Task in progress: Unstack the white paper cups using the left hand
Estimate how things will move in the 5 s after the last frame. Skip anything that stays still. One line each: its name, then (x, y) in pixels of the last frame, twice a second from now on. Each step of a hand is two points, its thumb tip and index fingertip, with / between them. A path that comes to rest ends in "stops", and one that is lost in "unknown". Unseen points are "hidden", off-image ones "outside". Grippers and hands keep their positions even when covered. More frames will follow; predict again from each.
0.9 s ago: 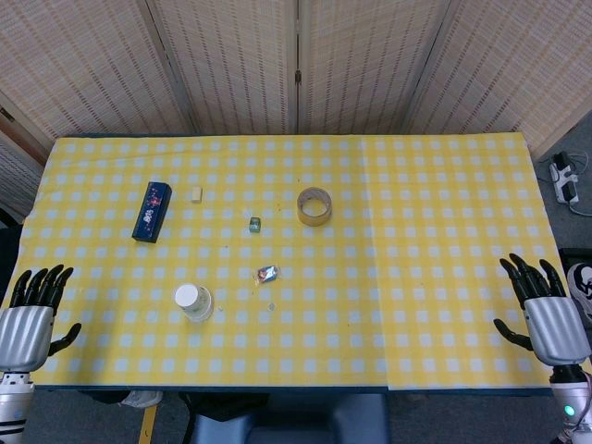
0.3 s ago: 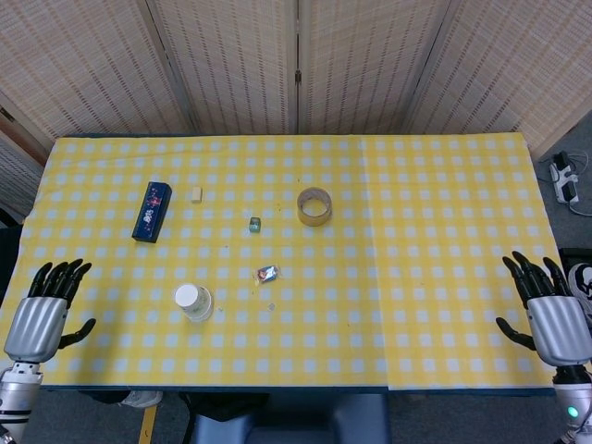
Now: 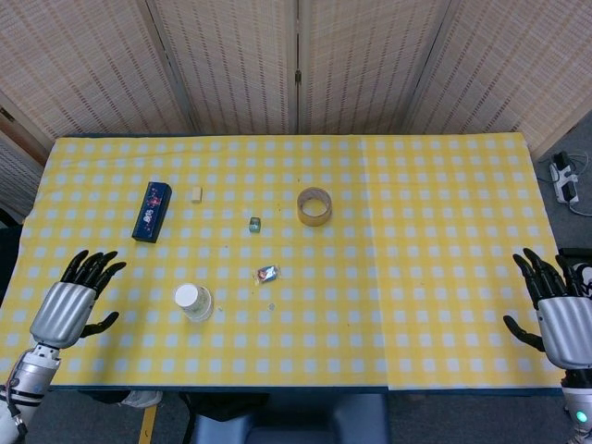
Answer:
white paper cup: (193, 302) (193, 302) (193, 302) (193, 302) (193, 301) (194, 300) (189, 296) (173, 275) (167, 275) (157, 271) (144, 278)
white paper cup: (195, 303) (195, 303) (195, 303) (195, 303) (195, 303) (195, 302) (191, 298) (177, 276) (180, 288) stops
left robot hand: (117, 314)/(125, 264) (150, 314)/(169, 273) (176, 317)/(198, 277) (185, 313)/(205, 279) (185, 307)/(201, 281) (184, 305)/(199, 282) (177, 302)/(191, 278) (161, 285)/(173, 258) (159, 286)/(167, 258) (148, 282)/(156, 254) (136, 287)/(144, 261)
right robot hand: (505, 317)/(514, 255) (506, 316)/(515, 253) (511, 313)/(521, 251) (519, 306)/(531, 243) (518, 305)/(530, 243) (519, 306)/(532, 244) (520, 305)/(534, 243) (521, 306)/(536, 244) (519, 306)/(533, 244) (517, 305)/(531, 243) (515, 307)/(526, 244)

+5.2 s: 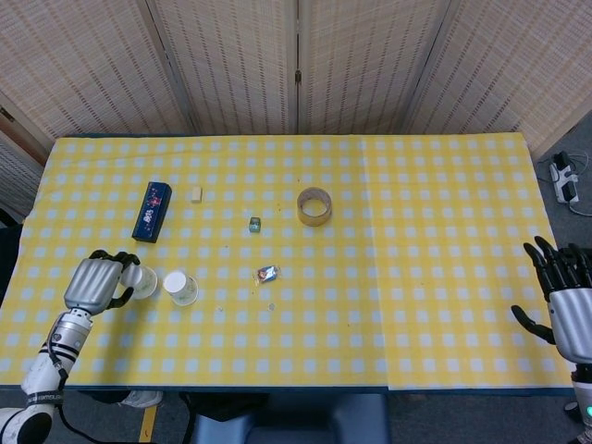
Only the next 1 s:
left robot hand: (131, 290)/(139, 264) (139, 294)/(145, 269) (133, 289)/(142, 243)

